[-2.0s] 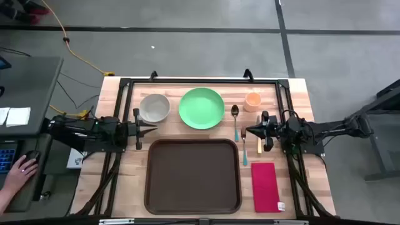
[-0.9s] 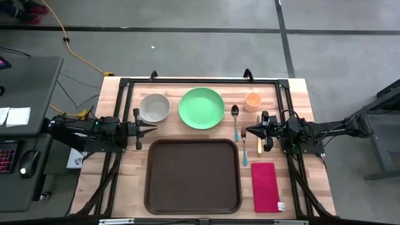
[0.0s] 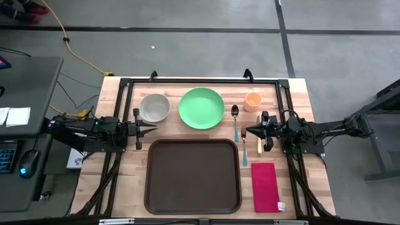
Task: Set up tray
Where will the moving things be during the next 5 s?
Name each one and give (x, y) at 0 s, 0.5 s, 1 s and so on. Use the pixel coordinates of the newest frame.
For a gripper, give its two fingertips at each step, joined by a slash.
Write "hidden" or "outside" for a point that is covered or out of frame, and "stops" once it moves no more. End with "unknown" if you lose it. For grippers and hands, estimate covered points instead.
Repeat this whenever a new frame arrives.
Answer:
robot's right gripper: (246, 129)/(246, 129) (246, 129)/(246, 129) (246, 129)/(246, 129) (247, 127)/(247, 127) (252, 113)/(252, 113) (258, 101)/(258, 101) (261, 101)/(261, 101) (254, 101)/(254, 101) (258, 97)/(258, 97) (257, 98)/(257, 98) (252, 104)/(253, 99)

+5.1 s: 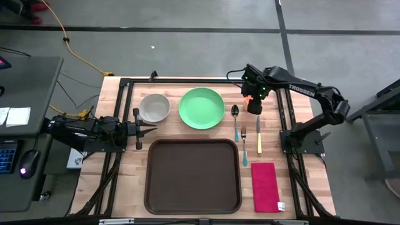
robot's right gripper: (251, 105)/(252, 98) (251, 107)/(252, 101) (252, 110)/(254, 103) (252, 106)/(254, 100) (252, 106)/(254, 100) (252, 106)/(254, 100) (253, 107)/(255, 101) (255, 110)/(256, 104) (253, 110)/(255, 104) (253, 109)/(254, 107) (253, 109)/(253, 108)

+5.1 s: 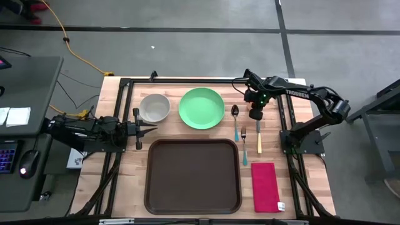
peach cup with handle: (253, 102) (252, 99) (248, 98) (245, 102) (243, 108) hidden (210, 128) (204, 133) (199, 138) (192, 142) (190, 144)
robot's left gripper: (157, 126)/(157, 129) (157, 126)/(157, 129) (157, 126)/(157, 129) (157, 126)/(157, 129) (156, 125)/(156, 127) (156, 123)/(156, 126) (155, 126)/(155, 129) (154, 133)/(153, 136) (156, 132)/(155, 135) (164, 133)/(163, 136) (165, 133)/(164, 136)
robot's right gripper: (253, 109)/(253, 108) (252, 106)/(252, 105) (247, 101)/(247, 101) (245, 109)/(245, 109) (239, 120)/(239, 120) (226, 130)/(226, 130) (210, 135)/(210, 135) (206, 140)/(206, 140) (203, 144)/(203, 144) (196, 148)/(196, 148) (194, 150)/(194, 150)

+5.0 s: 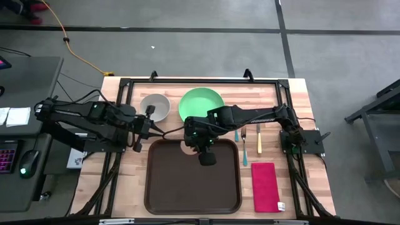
peach cup with handle: (190, 144) (183, 145) (176, 144) (171, 144) (169, 144) (170, 145) (178, 148) (188, 150) (190, 151) (192, 151) (193, 152)
robot's left gripper: (165, 133)/(164, 136) (151, 129)/(151, 132) (142, 122)/(141, 124) (137, 118)/(137, 121) (138, 120)/(138, 122) (145, 126)/(144, 129) (156, 136)/(155, 139) (167, 143)/(165, 146) (172, 142)/(171, 145) (173, 137)/(173, 140) (175, 136)/(174, 139)
robot's right gripper: (194, 150)/(194, 150) (188, 151)/(188, 151) (182, 150)/(182, 150) (177, 151)/(177, 151) (174, 148)/(174, 148) (176, 150)/(176, 150) (183, 154)/(183, 154) (193, 154)/(193, 154) (198, 151)/(198, 151) (196, 150)/(196, 150) (196, 153)/(196, 153)

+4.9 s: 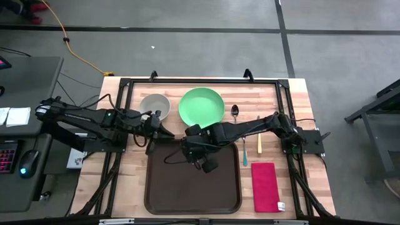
robot's left gripper: (174, 136)/(174, 139) (173, 136)/(173, 139) (174, 136)/(173, 139) (178, 140)/(178, 142) (180, 140)/(179, 143) (180, 142)/(179, 145) (180, 142)/(179, 145) (181, 137)/(178, 146) (181, 138)/(179, 149) (185, 142)/(182, 152) (185, 145)/(184, 149)
robot's right gripper: (195, 152)/(195, 152) (199, 156)/(199, 156) (201, 161)/(201, 161) stops

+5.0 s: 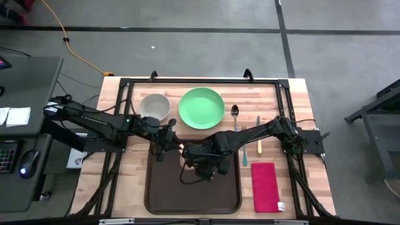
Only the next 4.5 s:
peach cup with handle: (189, 157) (189, 157) (188, 157) (188, 157) (187, 157) (185, 157) (183, 157) (178, 155) (171, 149) (166, 147)
robot's left gripper: (185, 145)/(184, 149) (185, 146)/(184, 149) (185, 146)/(184, 148) (185, 146)/(184, 148) (184, 145)/(183, 148) (182, 145)/(181, 148) (180, 146)/(179, 148) (174, 142)/(173, 145) (164, 136)/(164, 139) (159, 134)/(158, 136)
robot's right gripper: (200, 163)/(200, 163) (201, 163)/(201, 163) (200, 163)/(200, 163) (200, 161)/(200, 161) (200, 159)/(198, 157) (202, 158)/(198, 155) (206, 154)/(204, 151) (209, 155)/(207, 151) (210, 152)/(208, 149) (217, 146)/(216, 142)

